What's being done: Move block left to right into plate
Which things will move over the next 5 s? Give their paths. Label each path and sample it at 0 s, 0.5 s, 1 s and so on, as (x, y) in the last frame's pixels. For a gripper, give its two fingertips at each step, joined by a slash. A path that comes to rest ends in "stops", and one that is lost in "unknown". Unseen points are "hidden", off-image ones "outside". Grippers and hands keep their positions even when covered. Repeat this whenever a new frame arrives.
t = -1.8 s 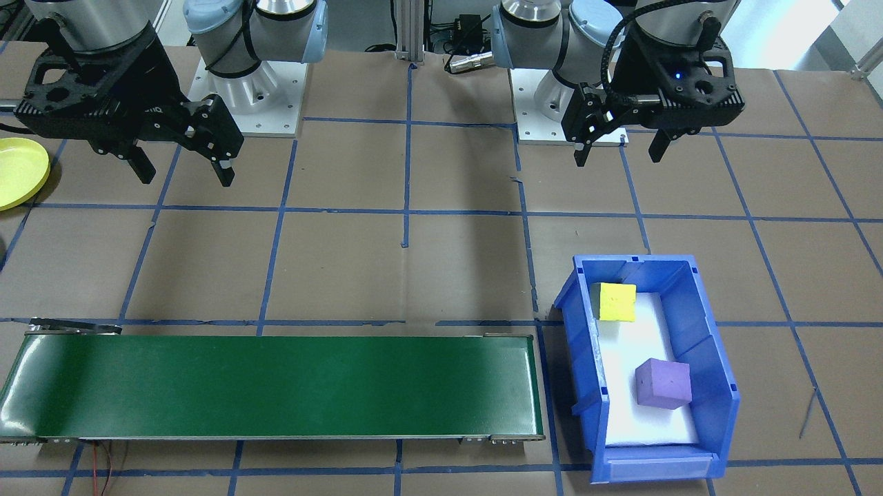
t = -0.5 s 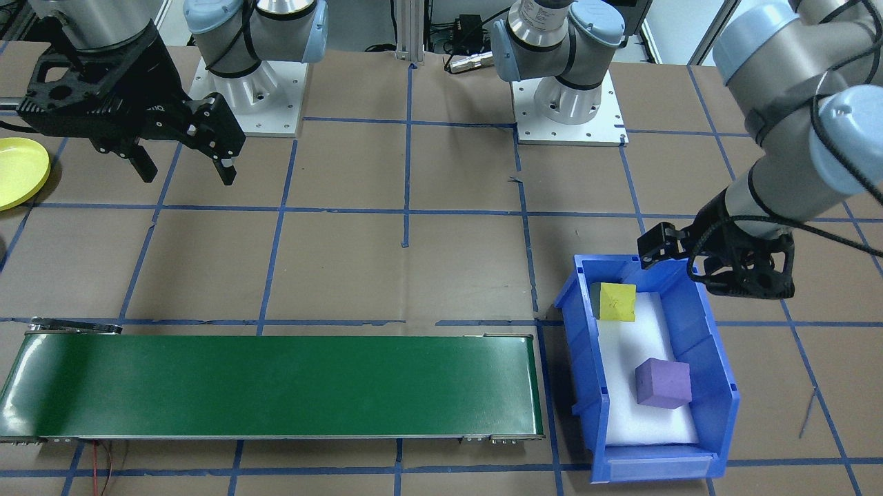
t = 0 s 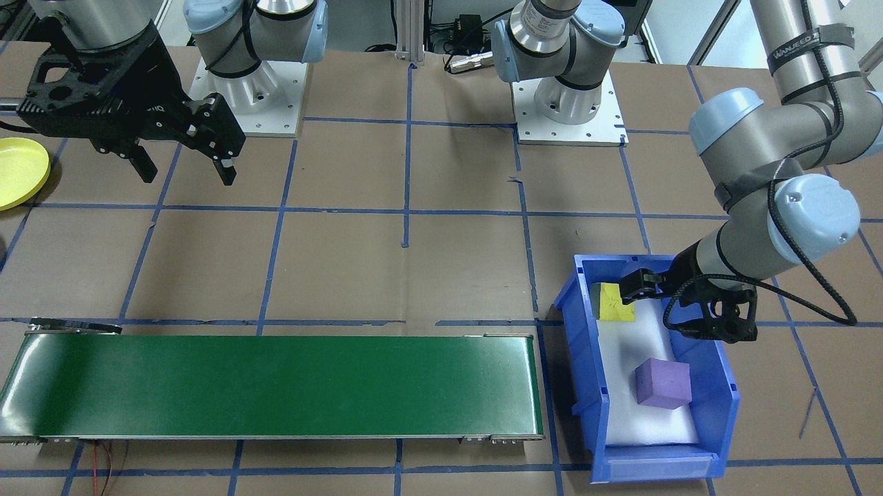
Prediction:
yellow block: (617, 302) (617, 302) (618, 302) (628, 300) (638, 298) (623, 302) (562, 320) (520, 335) (503, 350) (487, 364) (467, 367)
robot's left gripper: (680, 302)/(627, 300) (660, 303)/(610, 300) (650, 308)/(602, 305) (629, 309)/(605, 307) (638, 308)/(619, 307) (667, 300)/(645, 299) (595, 306)/(569, 305) (527, 344)/(503, 342) (513, 368)/(479, 363) (518, 372)/(461, 363) (524, 369)/(463, 360)
robot's right gripper: (228, 180)/(155, 178) (228, 180)/(155, 178) (228, 180)/(155, 178) (228, 180)/(155, 178) (228, 180)/(155, 177) (228, 180)/(155, 178) (229, 180)/(155, 177) (229, 180)/(155, 178) (220, 183)/(147, 180) (146, 194)/(75, 183) (117, 195)/(48, 181)

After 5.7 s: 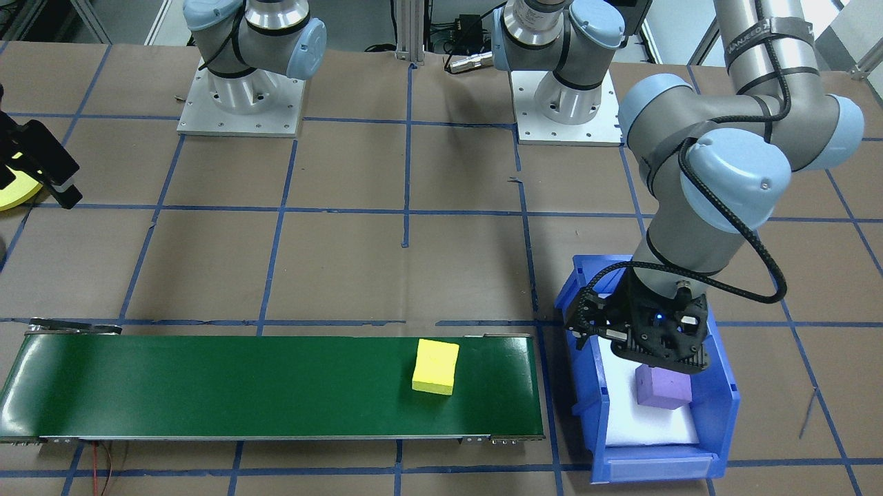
yellow block: (436, 366) (414, 366) (392, 366) (370, 366) (348, 366) (326, 366) (303, 366) (281, 366) (258, 366) (236, 366) (213, 366)
purple block: (664, 383) (664, 383) (664, 383) (664, 383) (664, 383) (664, 383) (666, 382) (667, 382) (635, 377) (580, 369) (526, 361)
robot's left gripper: (647, 360)/(581, 345) (701, 368)/(635, 343) (711, 380)/(650, 352) (703, 389)/(644, 363) (697, 392)/(638, 373) (695, 391)/(638, 376) (676, 389)/(647, 383) (675, 388)/(653, 384) (677, 360)/(653, 357) (595, 343)/(571, 344) (527, 348)/(506, 350)
robot's right gripper: (73, 203)/(11, 185) (68, 210)/(3, 198) (77, 236)/(13, 235) (63, 267)/(5, 275) (79, 276)/(31, 276) (136, 294)/(83, 296) (176, 303)/(122, 308) (155, 358)/(100, 365) (113, 374)/(64, 383) (92, 356)/(46, 369) (107, 354)/(64, 357)

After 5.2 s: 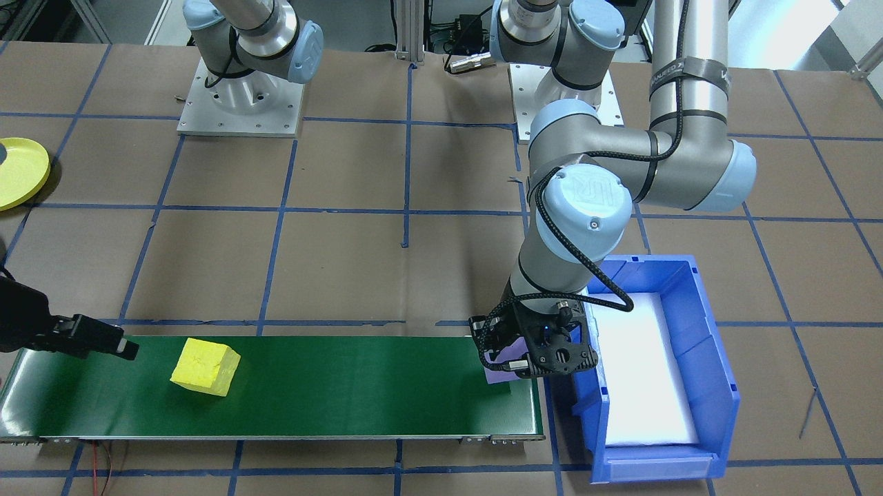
yellow block: (204, 366) (184, 366) (164, 366) (131, 366) (88, 366) hidden hidden hidden (1, 161) (1, 169) (1, 176)
purple block: (505, 358) (501, 366) (497, 374) (491, 378) (484, 380) (469, 379) (448, 379) (426, 379) (403, 379) (381, 379) (359, 379)
robot's left gripper: (519, 353)/(498, 356) (512, 362)/(489, 365) (512, 366)/(489, 368) (525, 373)/(473, 378) (529, 372)/(470, 375) (549, 333)/(485, 334) (631, 222)/(564, 224) (652, 133)/(584, 134) (650, 149)/(581, 146) (658, 154)/(589, 150) (658, 154)/(589, 150)
robot's right gripper: (135, 354)/(90, 353) (171, 363)/(127, 353) (177, 378)/(133, 369) (172, 370)/(150, 366) (134, 367)/(115, 365) (2, 338)/outside outside outside (3, 158)/outside (1, 163)/outside outside

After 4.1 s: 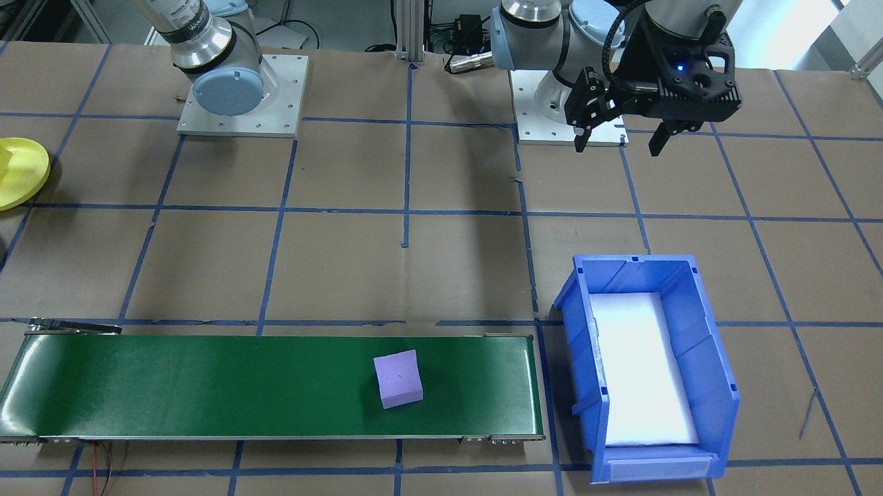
purple block: (399, 379) (377, 379) (355, 379) (333, 379) (311, 379) (288, 379) (264, 379) (241, 379) (219, 380) (197, 380) (174, 381)
robot's right gripper: (3, 159)/outside (1, 164)/outside outside outside outside outside outside outside (140, 354)/(75, 361) (212, 369)/(161, 374) (216, 365)/(167, 372)

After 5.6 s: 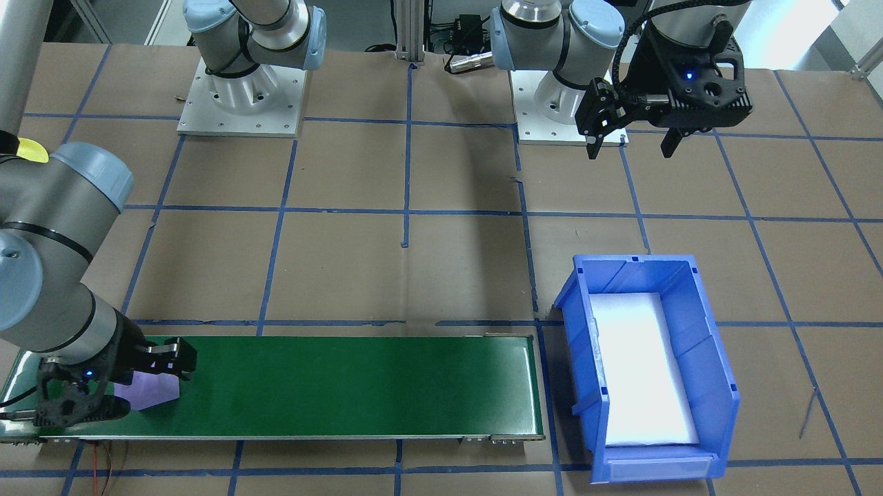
purple block: (146, 382) (91, 380) (60, 380) (40, 379) hidden hidden hidden hidden hidden hidden hidden
robot's right gripper: (190, 374)/(134, 380) (130, 374)/(68, 379) (97, 375)/(62, 378) (27, 370)/outside outside outside outside outside outside outside outside

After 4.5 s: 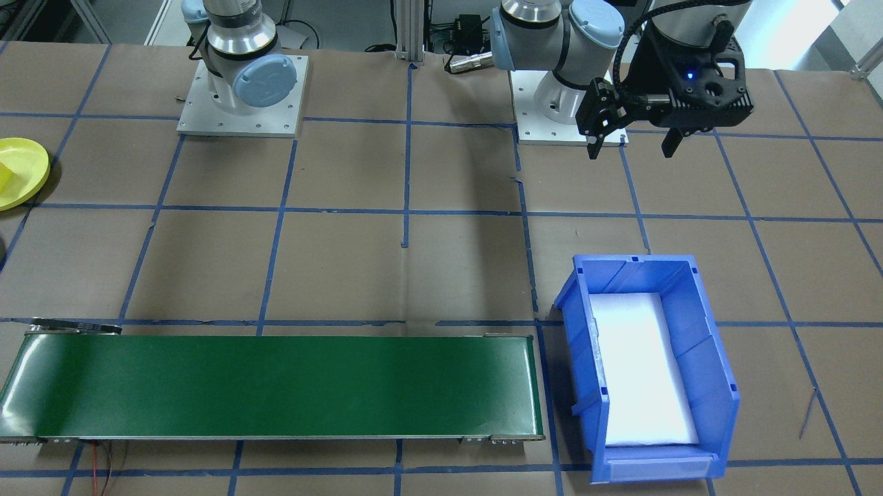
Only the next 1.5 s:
robot's right gripper: outside outside (81, 210)/(2, 226) (196, 210)/(121, 206)

